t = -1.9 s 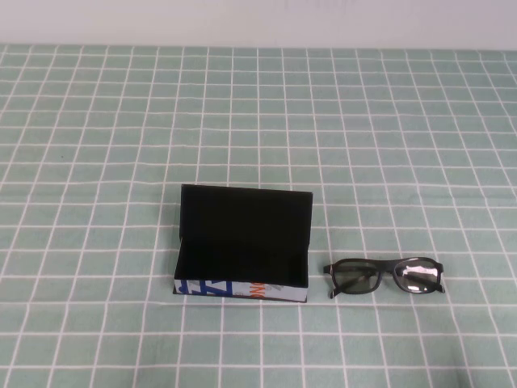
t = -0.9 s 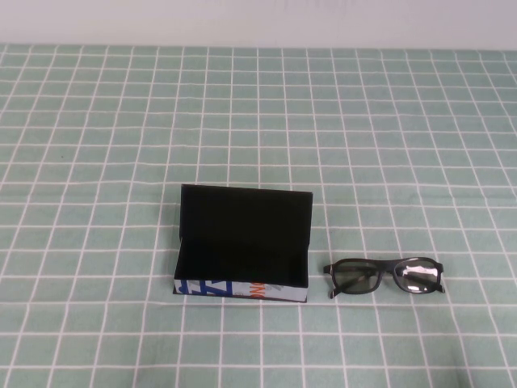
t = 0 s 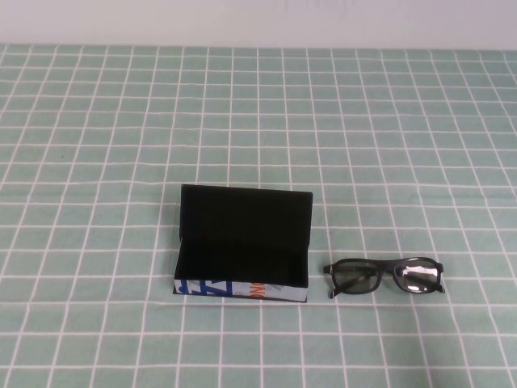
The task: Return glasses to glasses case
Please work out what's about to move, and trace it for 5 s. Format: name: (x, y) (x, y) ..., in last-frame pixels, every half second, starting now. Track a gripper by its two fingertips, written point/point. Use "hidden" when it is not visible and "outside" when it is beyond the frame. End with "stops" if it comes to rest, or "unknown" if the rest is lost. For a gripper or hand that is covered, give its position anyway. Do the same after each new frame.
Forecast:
robot's left gripper: outside outside outside outside outside outside (29, 226)/(29, 226) (83, 229)/(83, 229) (85, 245)/(85, 245) stops
robot's right gripper: outside outside outside outside outside (473, 206)/(473, 206) (408, 237)/(408, 237) (388, 256)/(391, 245) (383, 275)/(387, 253) (377, 275)/(382, 253) (379, 266)/(379, 265)

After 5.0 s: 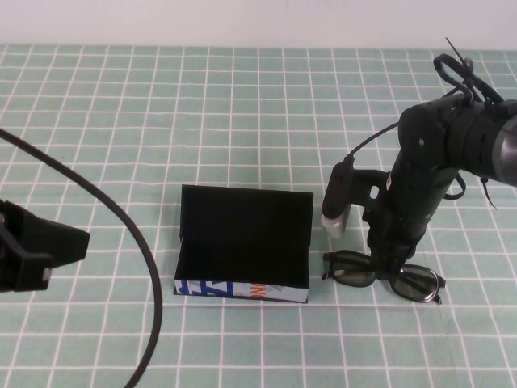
black-framed glasses: (384, 276) (385, 273) (385, 274) (385, 275) (385, 277) (368, 251) (339, 212) (269, 235) (252, 256) (242, 248) (238, 252)
robot's right gripper: (379, 266)/(379, 265) (377, 258)/(378, 256) (377, 268)/(381, 249) (374, 282)/(378, 263) (376, 280)/(377, 275) (355, 248)/(356, 246) (327, 211)/(328, 209) (257, 242)/(257, 240) (243, 257)/(243, 255) (235, 249)/(235, 247) (228, 260)/(229, 258)

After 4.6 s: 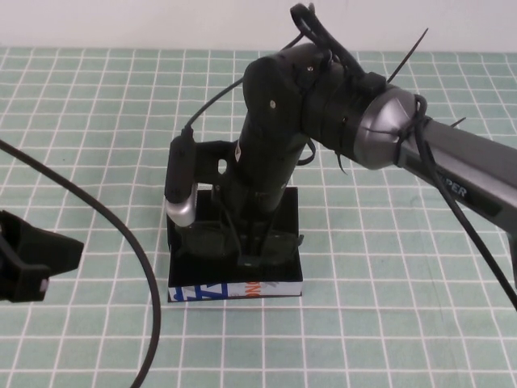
black-framed glasses: (239, 245) (237, 254) (236, 263) (235, 268) (235, 271) (235, 272) (235, 272) (234, 264) hidden hidden hidden
black glasses case: (233, 244) (233, 244) (233, 244) (234, 246) (234, 249) (234, 250) (234, 252) (234, 262) (233, 269) (234, 275) (233, 269)
robot's left gripper: (77, 251)/(77, 251) (77, 251)/(77, 251) (77, 252)/(77, 252) (124, 296)/(124, 296) (194, 312)/(194, 312) (212, 313)/(212, 313) (213, 310)/(213, 310) (213, 310)/(213, 310) (216, 311)/(216, 311) (232, 308)/(232, 308) (270, 240)/(270, 240)
robot's right gripper: (231, 244)/(231, 242) (229, 261)/(229, 260) (229, 265)/(229, 255) (206, 166)/(206, 166) (258, 131)/(258, 131) (244, 172)/(245, 172) (228, 190)/(228, 190) (190, 225)/(190, 225) (198, 256)/(198, 256) (206, 243)/(207, 243) (219, 12)/(219, 12)

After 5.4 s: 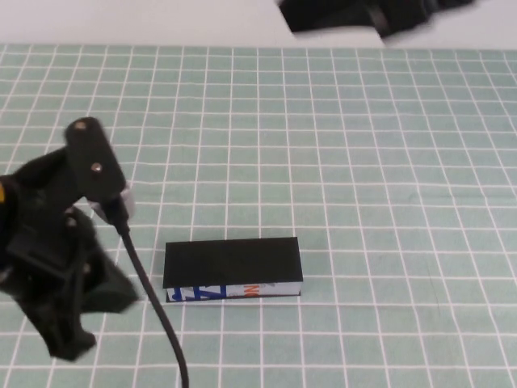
robot's left gripper: (130, 298)/(130, 298) (25, 171)/(25, 171) outside outside outside outside outside outside outside outside outside
robot's right gripper: (299, 22)/(299, 22) outside outside outside outside stops

